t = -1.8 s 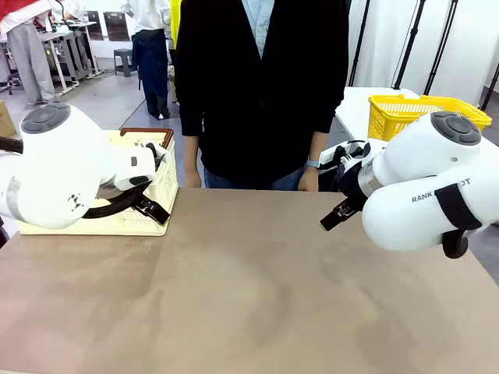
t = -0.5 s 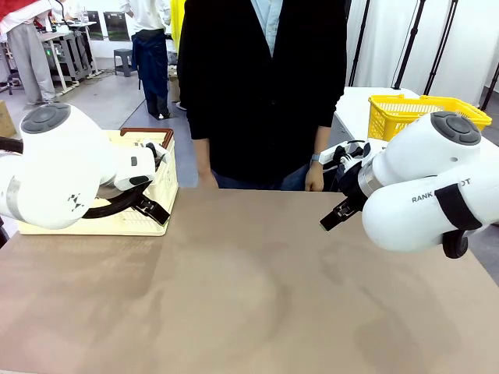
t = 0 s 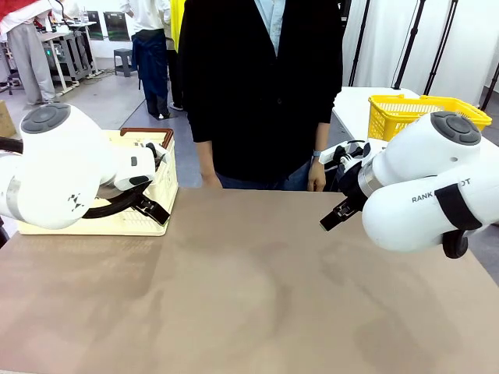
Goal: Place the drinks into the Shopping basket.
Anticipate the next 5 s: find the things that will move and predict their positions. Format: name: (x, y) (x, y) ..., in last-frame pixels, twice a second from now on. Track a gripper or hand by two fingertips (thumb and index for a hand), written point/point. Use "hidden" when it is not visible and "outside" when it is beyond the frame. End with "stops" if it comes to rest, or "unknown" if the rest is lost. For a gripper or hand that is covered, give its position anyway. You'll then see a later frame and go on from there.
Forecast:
blue Pocari Sweat can: hidden hidden hidden hidden hidden (416, 121) (388, 105) (299, 158) (188, 234) (136, 270) (133, 274)
hand on the left: (221, 196)/(216, 208) (221, 196)/(215, 208) (221, 196)/(215, 208) (222, 196)/(217, 208) (225, 196)/(219, 209) (228, 196)/(222, 208) (283, 154)/(285, 166) (272, 168)/(266, 188) (196, 234)/(177, 233) (149, 276)/(125, 255) (150, 276)/(118, 263)
hand on the right: (310, 190)/(317, 193) (309, 190)/(316, 194) (315, 180)/(316, 187) (345, 160)/(348, 166) (390, 134)/(401, 135) (417, 111)/(429, 104) (383, 88)/(402, 87) (319, 138)/(329, 142) (306, 172)/(306, 176) (313, 179)/(310, 182) (316, 183)/(314, 189)
robot's left gripper: (163, 223)/(138, 207) (171, 242)/(146, 229) (128, 204)/(132, 214) outside outside stops
robot's right gripper: (348, 209)/(322, 225) (345, 225)/(319, 237) (372, 204)/(363, 183) outside outside stops

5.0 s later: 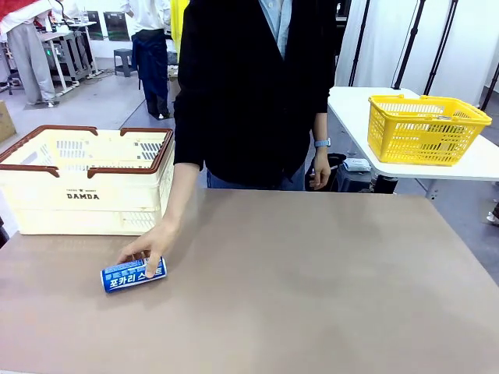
hand on the left: (150, 276)/(118, 263) (151, 275)/(117, 264) (152, 273)/(117, 264) (231, 193)/(224, 196) outside outside outside outside (216, 194)/(211, 206) (239, 195)/(233, 207) (248, 194)/(242, 207)
hand on the right: (316, 183)/(314, 189) (313, 180)/(310, 185) (313, 180)/(310, 185) (303, 187)/(307, 190) (287, 189)/(292, 193) (279, 189)/(285, 193) (281, 188)/(287, 191) (288, 186)/(293, 191) (307, 182)/(306, 187) (377, 109)/(379, 115) (419, 112)/(441, 112)
robot's left gripper: outside outside outside outside outside (46, 181)/(34, 192) (132, 223)/(98, 218) (144, 227)/(107, 226) (140, 247)/(113, 236) (110, 246)/(112, 215) (120, 241)/(124, 209)

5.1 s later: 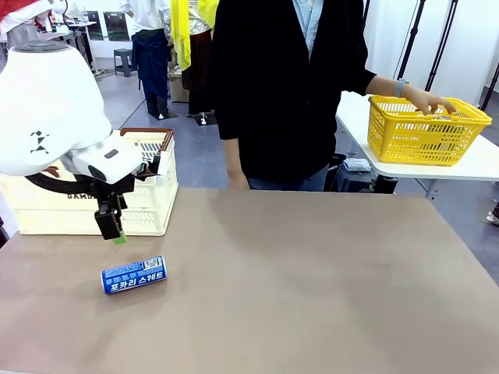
blue Pocari Sweat can: (134, 275) (134, 275) (134, 275) (133, 270) (133, 270) (133, 267) (104, 240) (53, 198) (51, 144) (81, 82) (98, 71)
green soda can: (430, 137) (430, 137) (433, 121) (417, 105) (339, 133) (290, 145) (282, 146) (286, 155) (322, 178) (378, 208) (405, 220)
hand on the left: (249, 194)/(243, 207) (235, 195)/(228, 207) (233, 196)/(227, 208) (235, 194)/(229, 207) (251, 179)/(249, 190) (269, 150)/(277, 167) (276, 139)/(288, 159) (280, 146)/(291, 166) (315, 167)/(329, 188) (370, 197)/(387, 220) (348, 206)/(361, 226)
hand on the right: (427, 113)/(453, 111) (433, 118)/(448, 119) (428, 111)/(442, 102) (409, 92)/(430, 87) (332, 117)/(349, 125) (286, 126)/(296, 142) (288, 132)/(288, 152) (310, 169)/(312, 181) (325, 181)/(329, 187) (329, 168)/(331, 176) (326, 169)/(327, 177)
robot's left gripper: (119, 242)/(123, 210) (134, 245)/(139, 215) (139, 272)/(144, 243) (138, 286)/(144, 257) (134, 291)/(140, 262) (137, 285)/(140, 269) (125, 262)/(127, 249) (32, 216)/(42, 201) (35, 219)/(44, 206) (106, 109)/(102, 116) (128, 56)/(118, 69)

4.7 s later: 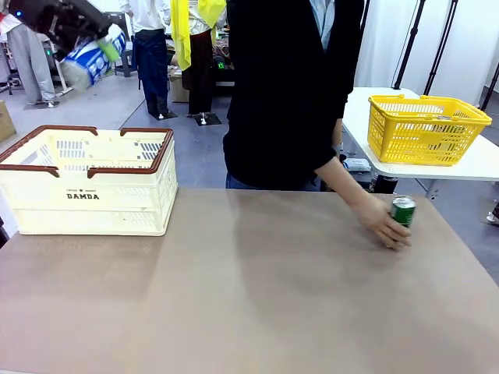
blue Pocari Sweat can: (94, 57) (101, 80) (108, 102) (114, 130) (119, 160) (124, 177) (129, 195) (133, 204) stops
green soda can: (400, 221) (408, 220) (416, 220) stops
hand on the left: (391, 210)/(410, 233) (320, 203)/(328, 222) (248, 196)/(246, 210) (211, 193)/(205, 205) (198, 192)/(193, 205) (203, 193)/(197, 206) (208, 194)/(202, 208) (220, 195)/(214, 208) (226, 195)/(219, 208) (231, 195)/(225, 208) (235, 196)/(228, 208)
hand on the right: (331, 162)/(331, 171) (322, 174)/(325, 181) (314, 185)/(318, 192) (305, 190)/(310, 195) (296, 189)/(301, 193) (307, 182)/(309, 188) (319, 175)/(318, 182) (353, 145)/(351, 154) (388, 134)/(394, 138) (422, 122)/(437, 122) (429, 115)/(444, 116)
robot's left gripper: (124, 63)/(116, 76) (132, 74)/(121, 84) (126, 103)/(113, 111) (129, 142)/(114, 146) (131, 164)/(116, 166) (132, 176)/(117, 178) (134, 178)/(116, 179) (139, 168)/(108, 171) (121, 113)/(89, 122) (26, 107)/(24, 145) outside

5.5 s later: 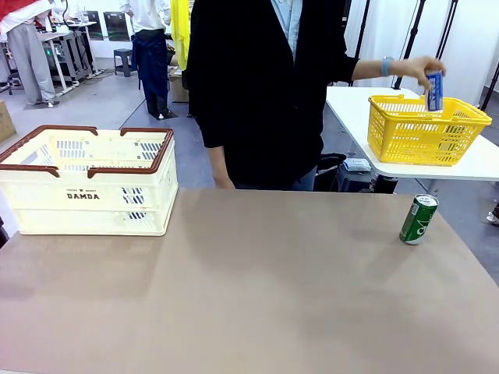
blue Pocari Sweat can: (434, 91) (376, 123) (298, 148) (282, 145) (276, 154) (252, 189) (274, 244) (281, 281) stops
hand on the left: (235, 196)/(229, 208) (242, 189)/(238, 202) (272, 161)/(276, 174) (276, 139)/(289, 160) (271, 146)/(281, 167) (263, 188)/(255, 204) (285, 244)/(274, 260) (295, 285)/(279, 300) (266, 240)/(250, 260) (226, 192)/(220, 206) (195, 194)/(189, 206)
hand on the right: (428, 87)/(444, 73) (370, 111)/(390, 112) (295, 133)/(304, 143) (287, 133)/(290, 145) (298, 173)/(309, 185) (316, 189)/(322, 193) (312, 189)/(318, 193) (313, 183)/(313, 187) (314, 189)/(319, 194) (302, 190)/(309, 196) (297, 190)/(303, 195)
robot's right gripper: outside outside outside (470, 173)/(437, 158) (478, 187)/(441, 179) (464, 189)/(426, 183) (444, 203)/(408, 198) (441, 220)/(406, 214) (438, 221)/(406, 216) (432, 223)/(410, 220) (437, 218)/(414, 213)

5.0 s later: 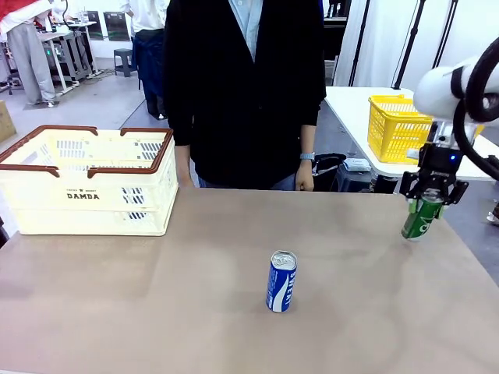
green soda can: (422, 216) (457, 209) (492, 202) (466, 183) (292, 191) (218, 224) (221, 252) stops
hand on the left: (195, 194)/(189, 206) (202, 194)/(196, 207) (209, 195)/(203, 208) (219, 194)/(213, 207) (247, 192)/(241, 205) outside outside outside outside (235, 193)/(229, 206) (236, 193)/(230, 206)
hand on the right: (297, 190)/(303, 195) (300, 189)/(305, 193) (303, 188)/(308, 192) (306, 188)/(312, 192) (315, 189)/(321, 192) (316, 189)/(322, 194) (314, 189)/(320, 194) (315, 189)/(321, 194) (316, 189)/(322, 194) stops
robot's right gripper: (437, 218)/(414, 213) outside outside outside/(468, 168) (305, 187)/(277, 187) (228, 221)/(204, 226) (231, 247)/(209, 255) (235, 243)/(206, 252) (239, 218)/(203, 226) (312, 152)/(273, 142) (484, 136)/(463, 98)

